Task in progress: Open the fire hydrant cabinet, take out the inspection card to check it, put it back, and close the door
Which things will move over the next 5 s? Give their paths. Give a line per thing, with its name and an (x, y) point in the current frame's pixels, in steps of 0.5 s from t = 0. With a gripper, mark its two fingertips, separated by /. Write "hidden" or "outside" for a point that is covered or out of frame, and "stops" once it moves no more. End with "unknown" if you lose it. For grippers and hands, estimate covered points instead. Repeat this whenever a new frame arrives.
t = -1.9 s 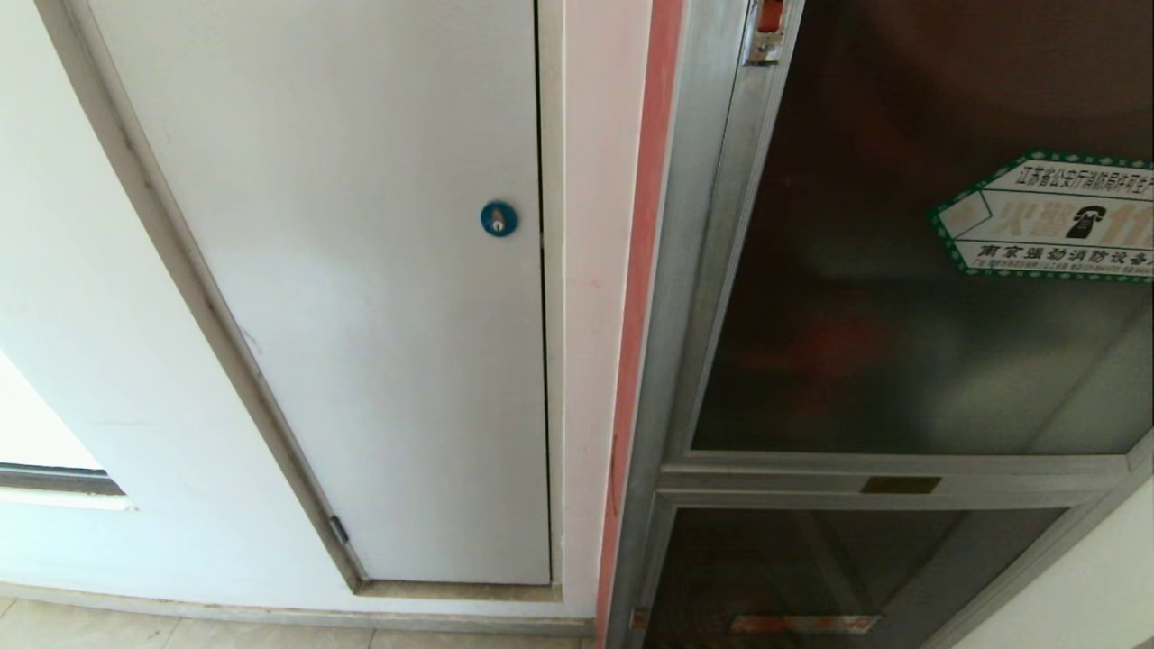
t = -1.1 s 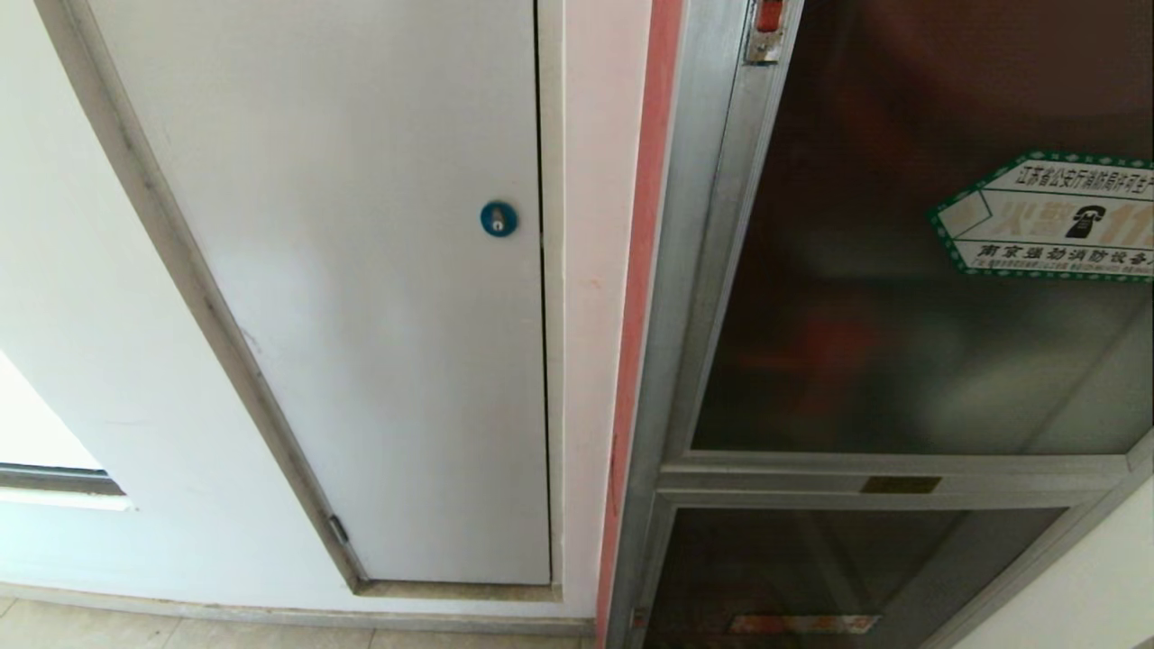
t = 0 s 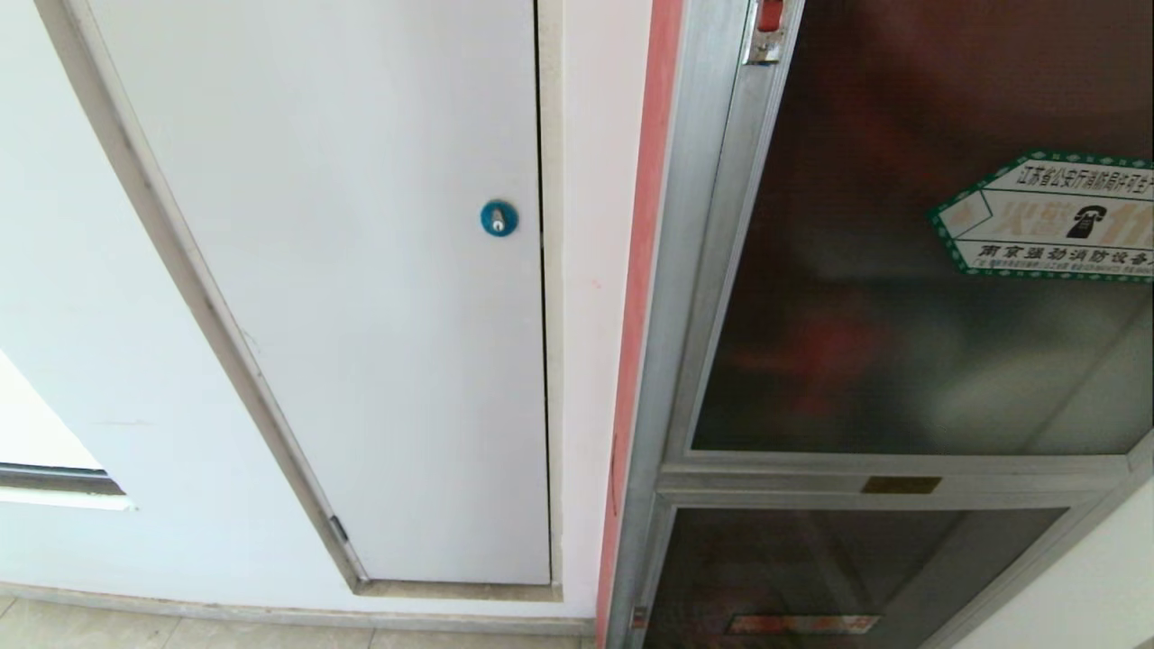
right gripper: outside (907, 63)/(911, 54) (813, 4)/(817, 0) (751, 20)/(753, 12) (765, 18)/(766, 11) (761, 22)/(763, 15) (757, 25)/(759, 17) (759, 20)/(760, 13) (758, 21)/(760, 14) stops

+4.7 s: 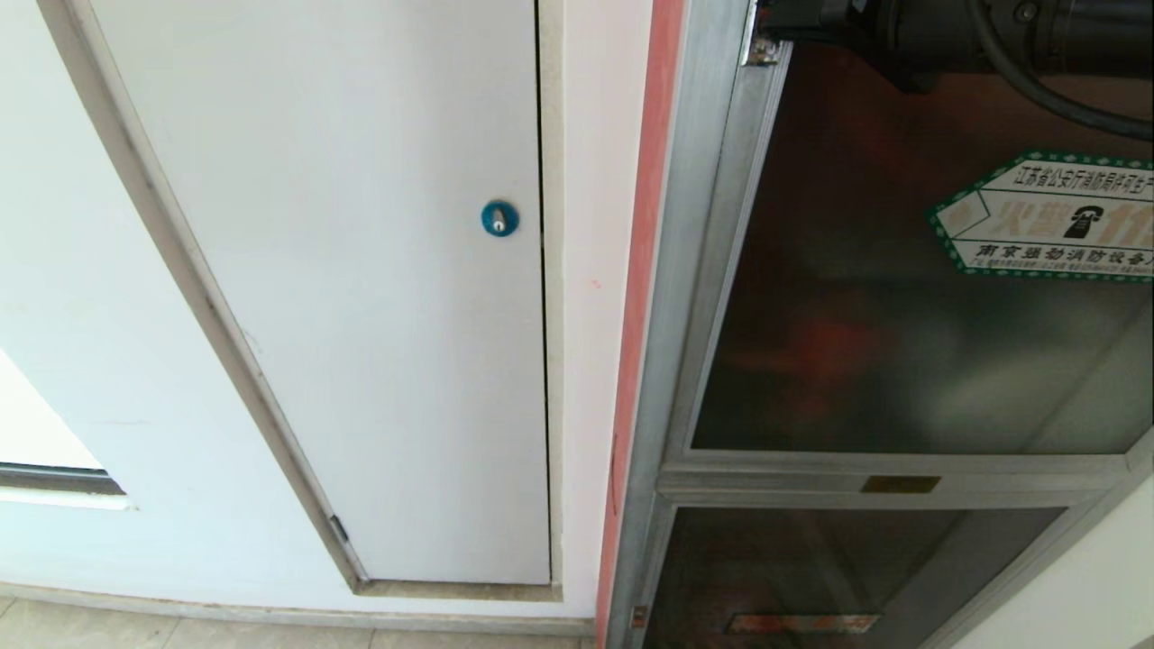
right gripper: (756, 31)/(757, 23) (761, 29)/(763, 22) (767, 23)/(769, 16) (774, 16)/(775, 8) (775, 32)/(777, 25) (775, 32)/(777, 25) (799, 31)/(801, 23) (823, 29)/(826, 21) (830, 24)/(834, 17) (837, 19)/(841, 12) (844, 11)/(847, 4)

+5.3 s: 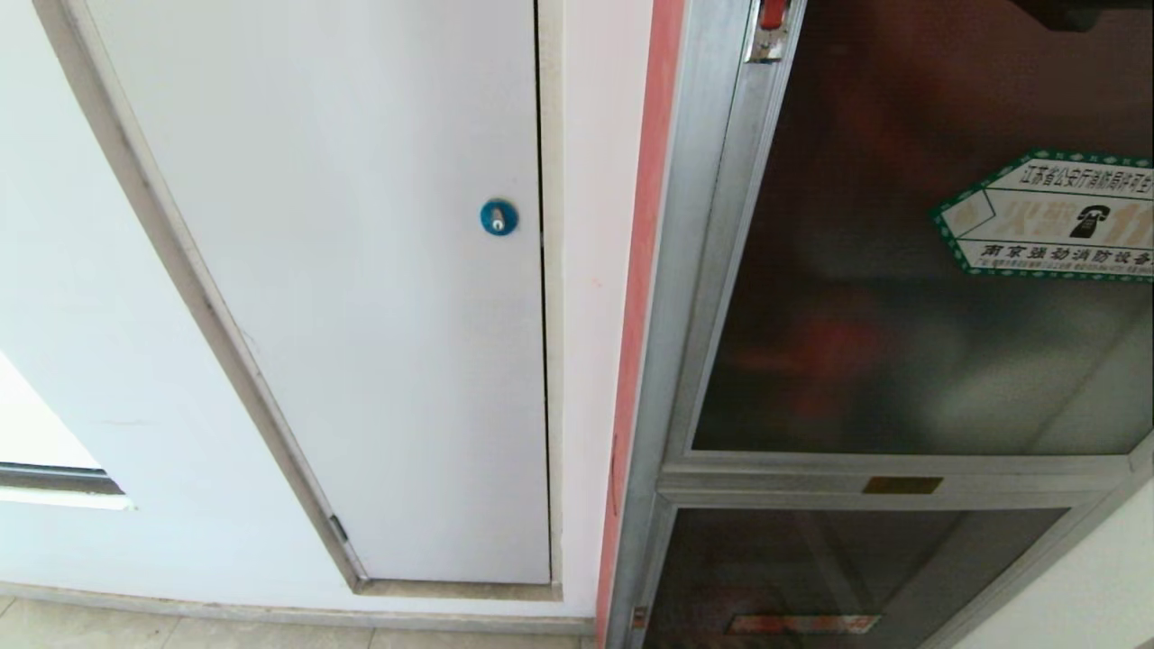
right gripper: outside (788, 106)/(802, 101) (791, 91)/(826, 91) (759, 108)/(823, 103) (711, 103)/(820, 88) (696, 29)/(810, 24) (694, 0)/(803, 0) (699, 0)/(797, 0) (722, 0)/(795, 0) (732, 0)/(779, 0) (745, 0)/(770, 0)

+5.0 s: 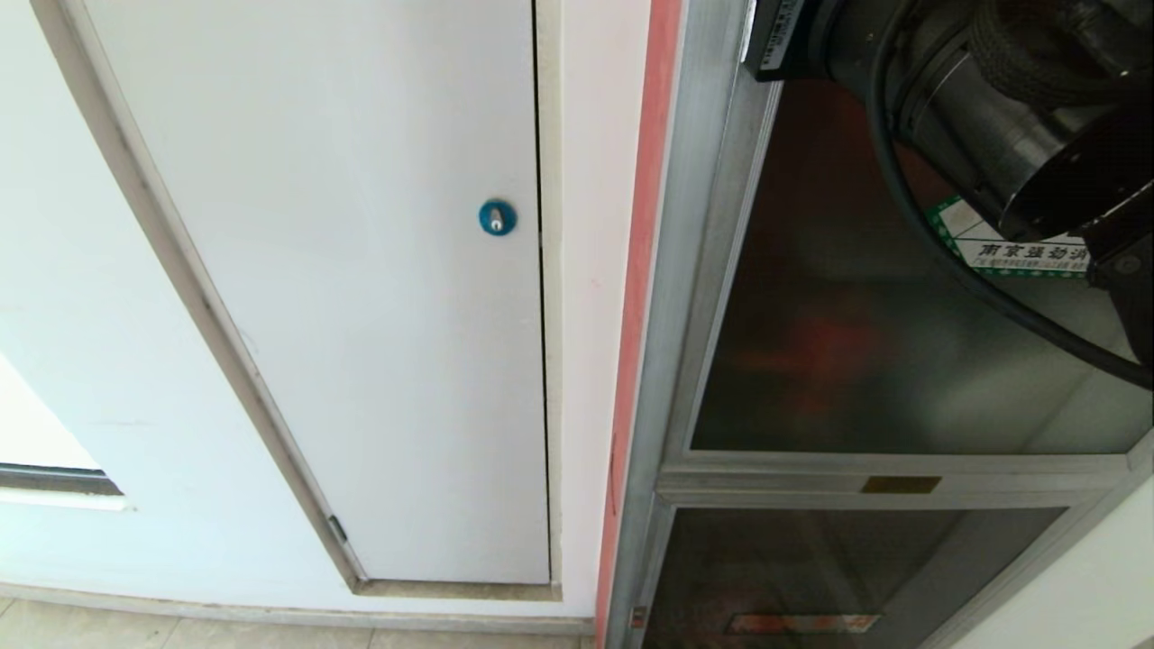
right gripper: (745, 0)/(770, 0) (749, 0)/(774, 0) (759, 0)/(777, 0) (750, 10)/(786, 9) (722, 3)/(791, 3) (710, 0)/(790, 0) (723, 0)/(775, 0) (739, 0)/(764, 0) (746, 0)/(767, 0) (754, 0)/(770, 0) (767, 0)/(781, 0)

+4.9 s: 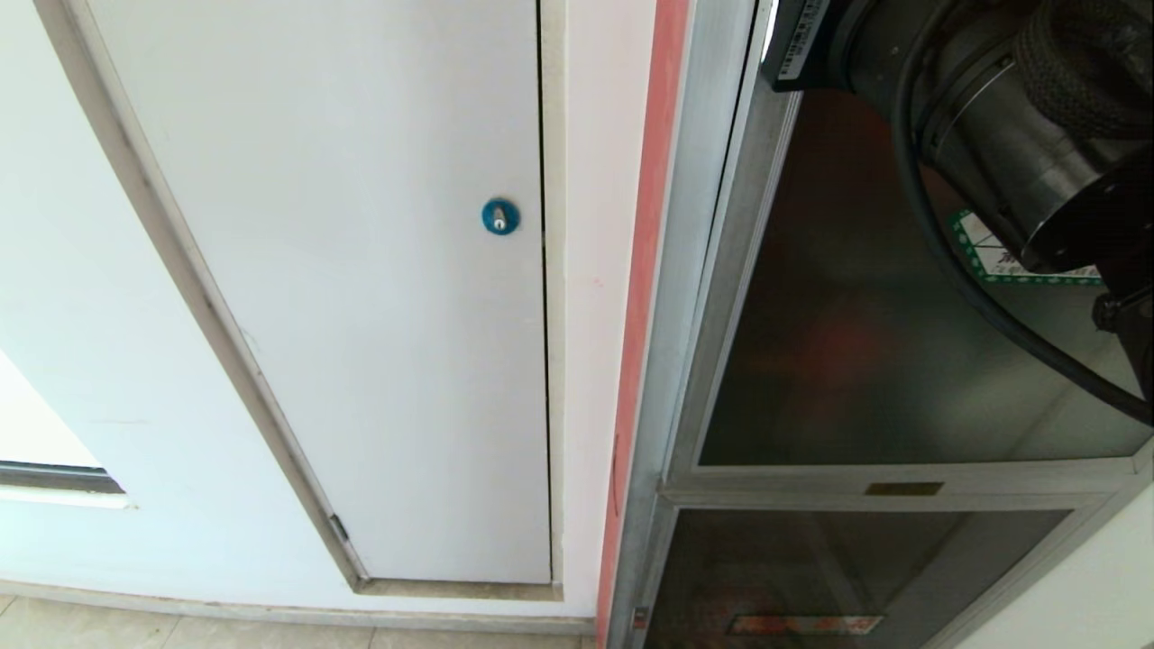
right gripper: (765, 0)/(779, 0) (780, 0)/(794, 0) (788, 0)/(802, 0) (792, 0)/(831, 0) (820, 0)/(897, 0) (882, 0)/(982, 0) (976, 0)/(1077, 0) outside outside outside outside

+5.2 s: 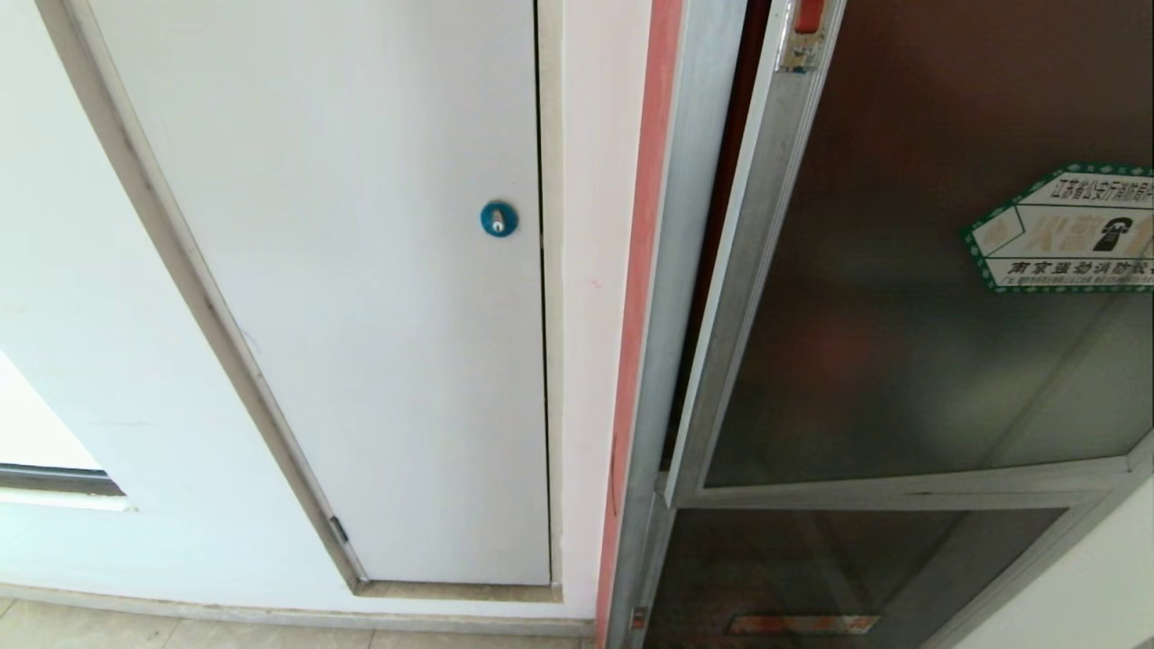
left gripper: outside outside outside outside outside (102, 537)/(94, 527) (368, 419)/(363, 412) (538, 360)/(534, 354) (615, 330)/(611, 325) (662, 333)/(658, 327) (685, 335)/(682, 330)

